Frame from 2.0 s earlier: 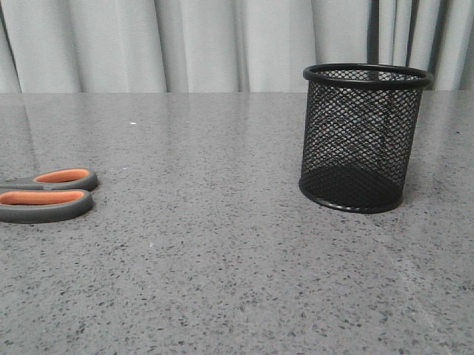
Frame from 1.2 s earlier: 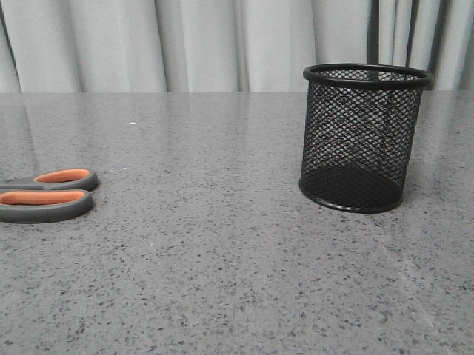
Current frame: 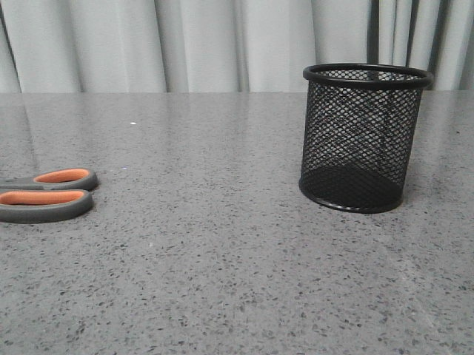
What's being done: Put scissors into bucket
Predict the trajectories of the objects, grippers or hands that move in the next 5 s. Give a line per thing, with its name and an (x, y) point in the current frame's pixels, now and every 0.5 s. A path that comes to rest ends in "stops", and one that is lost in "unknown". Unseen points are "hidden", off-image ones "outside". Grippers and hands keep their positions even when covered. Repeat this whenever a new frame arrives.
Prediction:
grey and orange scissors: (44, 196) (44, 196) (44, 196) (44, 196) (44, 196) (44, 196) (44, 196) (44, 196) (44, 195) (48, 183) (54, 124)

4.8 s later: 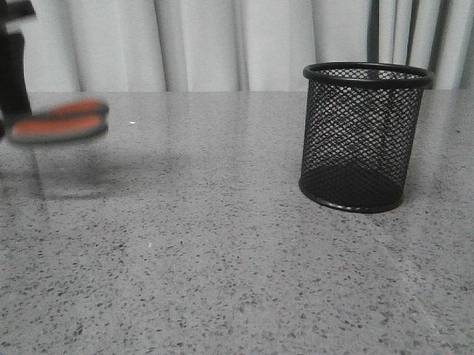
grey and orange scissors: (54, 124) hidden hidden hidden hidden hidden hidden (435, 35) (428, 46) (420, 67) (410, 78)

